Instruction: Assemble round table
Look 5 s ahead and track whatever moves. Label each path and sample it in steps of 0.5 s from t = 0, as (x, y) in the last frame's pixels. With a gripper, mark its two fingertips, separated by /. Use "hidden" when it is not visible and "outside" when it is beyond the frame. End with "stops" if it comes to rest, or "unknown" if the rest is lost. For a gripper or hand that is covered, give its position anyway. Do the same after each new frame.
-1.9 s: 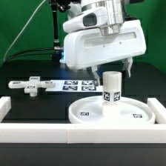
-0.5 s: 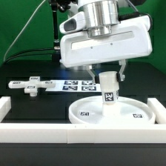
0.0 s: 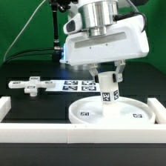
white cylindrical table leg: (109, 89) (110, 89) (111, 89) (113, 90) stops
gripper: (100, 82)/(115, 81) (104, 82)/(113, 82) (109, 81)/(114, 82) (109, 73)/(120, 73) (106, 74)/(129, 71) (106, 73)/(134, 69) (105, 73)/(133, 71) (105, 77)/(127, 74) (111, 81)/(129, 76) (111, 85)/(127, 78) (107, 86)/(123, 80)

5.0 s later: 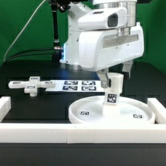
gripper: (107, 86)/(123, 80) (106, 86)/(121, 80) (108, 85)/(119, 81) (104, 84)/(122, 82) (103, 83)/(120, 84) (104, 83)/(118, 85) (110, 82)/(117, 86) (110, 81)/(117, 86) (105, 82)/(124, 86) (100, 84)/(127, 84) (98, 85)/(127, 83)

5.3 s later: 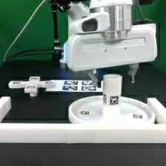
gripper: (100, 87)/(127, 83) (101, 88)/(122, 82) (112, 88)/(123, 82) (115, 89)/(118, 82) (117, 89)/(111, 82) (115, 88)/(110, 83) (113, 88)/(112, 83) (110, 87)/(116, 84) (106, 87)/(119, 84) (104, 86)/(122, 85) (102, 86)/(120, 86)

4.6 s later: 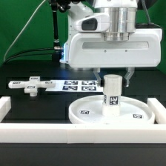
gripper: (104, 86)/(121, 86) (102, 85)/(120, 86) (105, 85)/(119, 87) (107, 84)/(117, 88) (112, 84)/(114, 89) (111, 83)/(119, 90) (105, 84)/(127, 87) (102, 86)/(129, 85) (100, 87)/(129, 84) (101, 88)/(126, 84) (105, 88)/(119, 85)

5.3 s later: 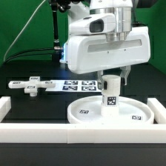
white cylindrical table leg: (111, 91) (112, 91) (112, 91) (110, 91) (107, 91) stops
white round tabletop: (110, 114) (112, 113) (112, 113) (109, 113) (107, 113) stops
gripper: (105, 88)/(119, 85) (103, 87)/(121, 86) (101, 87)/(123, 87) (79, 65)/(107, 64) (77, 64)/(105, 63) (38, 70)/(67, 68) (27, 74)/(54, 72) (20, 75)/(46, 73) (20, 75)/(45, 73) (22, 77)/(41, 73) (22, 81)/(40, 75)

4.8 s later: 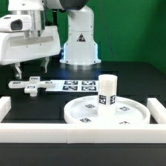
white cross-shaped table base: (32, 85) (32, 85) (32, 85) (32, 85) (36, 80) (43, 73) (78, 50) (116, 45) (110, 55) (107, 60) (107, 61)
gripper: (22, 78)/(40, 73) (23, 83)/(40, 78) (23, 85)/(41, 80) (23, 89)/(40, 82) (26, 88)/(38, 83) (33, 78)/(45, 74) (72, 51)/(86, 49) (108, 47)/(123, 45) (101, 54)/(116, 52) (99, 62)/(114, 59) (100, 61)/(116, 59)

